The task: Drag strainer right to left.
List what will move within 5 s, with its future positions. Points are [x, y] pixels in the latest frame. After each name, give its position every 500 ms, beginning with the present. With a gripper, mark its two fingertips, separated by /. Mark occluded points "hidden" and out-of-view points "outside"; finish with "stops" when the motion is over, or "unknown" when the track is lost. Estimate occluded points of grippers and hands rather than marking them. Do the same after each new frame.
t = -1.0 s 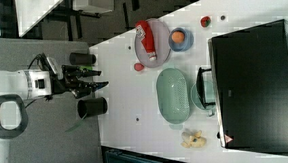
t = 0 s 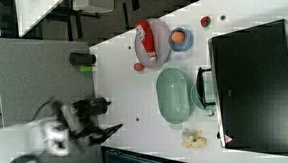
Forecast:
green oval strainer: [173, 96] [173, 96] [173, 96] [170, 97] [165, 99] [156, 100] [142, 104] [135, 105] [129, 102] [124, 101] [121, 101]
black robot gripper: [111, 103]/[123, 124] [133, 92]/[142, 112] [155, 82]/[161, 100] [163, 85]/[167, 102] [163, 91]/[167, 107] [153, 91]/[156, 107] [139, 95]/[144, 111] [132, 94]/[135, 112] [127, 93]/[129, 109] [123, 93]/[124, 107] [120, 94]/[121, 109]

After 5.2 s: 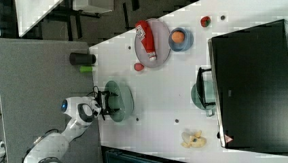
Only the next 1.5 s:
black robot gripper: [118, 95]/[120, 109] [109, 85]/[116, 103] [100, 74]/[111, 96] [94, 68]/[109, 92]

